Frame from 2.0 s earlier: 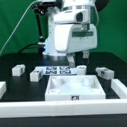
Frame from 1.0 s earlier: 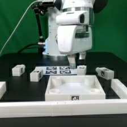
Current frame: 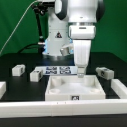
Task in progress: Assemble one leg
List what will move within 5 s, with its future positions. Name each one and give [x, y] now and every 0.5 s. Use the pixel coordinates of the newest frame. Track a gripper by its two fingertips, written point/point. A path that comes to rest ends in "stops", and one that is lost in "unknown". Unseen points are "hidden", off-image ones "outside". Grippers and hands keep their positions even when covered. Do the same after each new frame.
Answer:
white square tabletop: [75, 89] [75, 89] [75, 89] [72, 89] [72, 89] [80, 90] [87, 91] [93, 92] stops
gripper: [80, 77]/[80, 72] [80, 84]/[80, 78] [79, 83]/[79, 80] [79, 82]/[79, 81] [79, 82]/[79, 81] [84, 82]/[84, 82] [86, 83]/[86, 82] [93, 83]/[93, 83] [94, 86]/[91, 81] [95, 87]/[91, 80] [100, 72]/[98, 67]

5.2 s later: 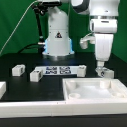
white table leg with tags: [105, 73] [105, 73] [105, 73] [105, 73] [105, 73] [105, 73] [105, 73] [105, 73] [105, 73] [103, 65] [100, 52]
gripper: [100, 71]/[99, 66] [97, 71]/[103, 67] [104, 70]/[118, 67] [104, 70]/[117, 67] [104, 70]/[117, 67] [102, 72]/[114, 69] [101, 76]/[113, 73] [103, 76]/[111, 74] [104, 75]/[110, 74] [102, 60]/[108, 59] [100, 53]/[107, 52]

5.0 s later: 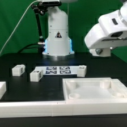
white table leg with tags: [100, 52] [99, 57] [99, 54] [104, 52] [113, 53] [115, 55] [117, 63] [117, 68] [118, 72] [118, 76] [118, 79]
gripper: [100, 53]/[107, 52] [96, 58]/[103, 57] [96, 52]/[103, 52] [101, 48]/[108, 47] [109, 49]/[117, 49] [110, 51]/[118, 50] [113, 58]/[121, 57] [113, 64]/[122, 63] [115, 70]/[124, 69] [117, 77]/[126, 76] [115, 77]/[123, 76]

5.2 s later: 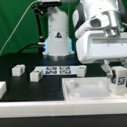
gripper: [113, 77]/[124, 76] [109, 78]/outside [111, 76]/outside [109, 71]/outside [106, 74]/[125, 69] [111, 75]/[125, 72] [113, 74]/[122, 73] [112, 74]/[124, 75] [113, 73]/[124, 75] [109, 72]/outside [108, 75]/outside

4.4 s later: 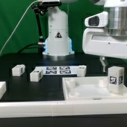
gripper: [112, 73]/[125, 75] [108, 74]/outside [109, 77]/[126, 73] [113, 76]/[121, 74] [112, 76]/[122, 75] [111, 76]/[122, 76] [112, 75]/[121, 78] [113, 75]/[120, 78] [107, 74]/outside [108, 77]/outside [108, 79]/outside

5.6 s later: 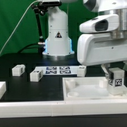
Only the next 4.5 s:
gripper: [113, 79]/[122, 77] [110, 79]/[121, 78] [111, 78]/[120, 80] [112, 78]/[118, 80] [109, 77]/[125, 81] [107, 78]/outside [105, 79]/outside [109, 80]/[124, 79] [111, 80]/[122, 79] [110, 79]/[121, 80]

